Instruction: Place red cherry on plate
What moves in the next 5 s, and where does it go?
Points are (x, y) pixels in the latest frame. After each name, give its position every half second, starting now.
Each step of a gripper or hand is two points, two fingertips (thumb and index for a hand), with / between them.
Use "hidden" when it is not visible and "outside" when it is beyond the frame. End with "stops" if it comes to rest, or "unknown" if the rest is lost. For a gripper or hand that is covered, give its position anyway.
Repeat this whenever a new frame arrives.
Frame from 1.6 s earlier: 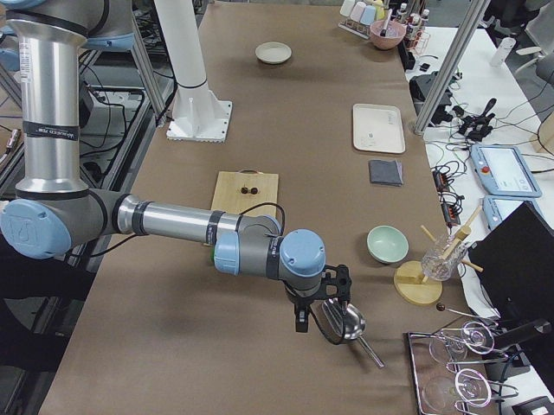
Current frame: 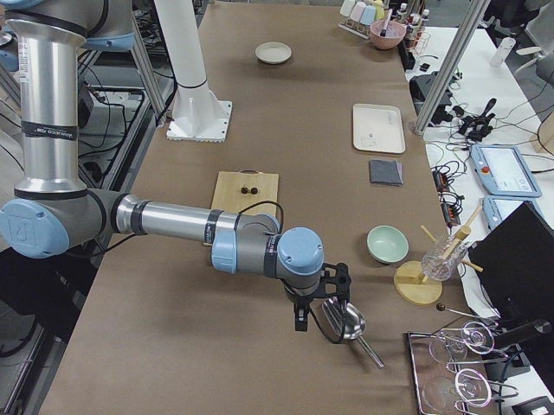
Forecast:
robot's left gripper: outside outside outside outside outside outside outside outside (309, 8)/(303, 13) (295, 26)/(290, 29) (284, 41)/(279, 44)
robot's right gripper: (302, 288)/(302, 322) (303, 288)/(302, 322) (302, 288)/(302, 323) (301, 290)/(300, 324) (301, 290)/(300, 324) (302, 290)/(301, 324) (302, 290)/(301, 324) (299, 289)/(298, 324) (297, 291)/(295, 326) (291, 292)/(289, 327) (291, 291)/(288, 326)

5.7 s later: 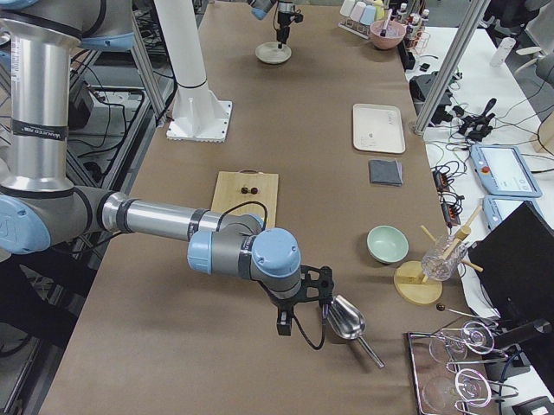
round cream plate: (274, 53) (282, 51) (291, 49) (297, 60) (300, 89) (302, 113) (299, 116) (295, 119) stops
robot's left gripper: (280, 47)/(276, 49) (278, 50)/(277, 50) (282, 45)/(282, 45) (312, 47)/(312, 47) (317, 83)/(317, 84) (298, 105)/(298, 105) (291, 110)/(291, 111) (309, 92)/(308, 98) (324, 74)/(322, 82) (329, 65)/(327, 73) (328, 63)/(326, 71)
robot's right gripper: (290, 291)/(288, 326) (290, 291)/(288, 326) (291, 291)/(289, 326) (291, 290)/(289, 325) (293, 289)/(291, 324) (294, 287)/(292, 322) (301, 271)/(299, 304) (312, 223)/(308, 251) (307, 192)/(303, 215) (284, 174)/(279, 195) (260, 177)/(256, 196)

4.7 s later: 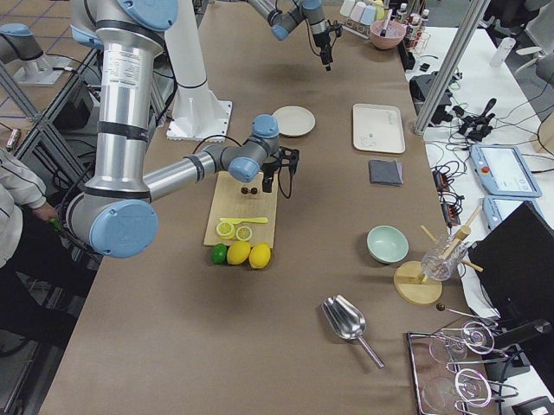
pair of dark red cherries: (249, 190) (249, 190) (249, 190) (257, 181) (267, 167) (277, 154) (283, 141) (289, 128) (295, 116) (294, 118) (292, 120)
human hand: (57, 217)/(54, 224) (48, 222)/(44, 229) (40, 225)/(35, 232) (38, 221)/(33, 229) (38, 215)/(33, 224) (38, 209)/(34, 219) (44, 207)/(38, 217) (50, 204)/(43, 215) (55, 203)/(47, 213) (53, 209)/(45, 219) (50, 216)/(43, 225)
robot's left gripper: (328, 64)/(326, 72) (328, 63)/(326, 71) (328, 63)/(325, 71) (328, 63)/(325, 71) (328, 63)/(325, 71) (331, 57)/(328, 66) (331, 54)/(327, 63) (330, 54)/(327, 63) (329, 53)/(326, 62) (330, 52)/(327, 61) (334, 30)/(330, 39)
robot's right gripper: (274, 173)/(270, 193) (254, 179)/(250, 198) (245, 182)/(243, 198) (247, 190)/(247, 191) (255, 184)/(255, 185) (277, 148)/(277, 148) (286, 123)/(286, 123) (289, 115)/(288, 116) (292, 117)/(292, 118) (293, 111)/(292, 121) (310, 114)/(308, 130)

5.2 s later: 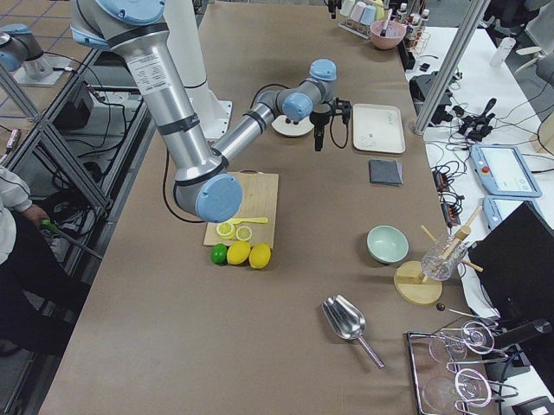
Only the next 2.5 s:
human hand: (48, 219)/(42, 227) (49, 219)/(42, 227) (45, 215)/(38, 223) (37, 207)/(31, 215) (29, 195)/(23, 202) (22, 170)/(15, 177)
robot's left gripper: (336, 12)/(330, 20) outside/(322, 6) outside/(319, 3) stops
robot's right gripper: (318, 134)/(317, 151) (327, 199)/(332, 222) (320, 267)/(324, 298) (313, 283)/(314, 316) stops

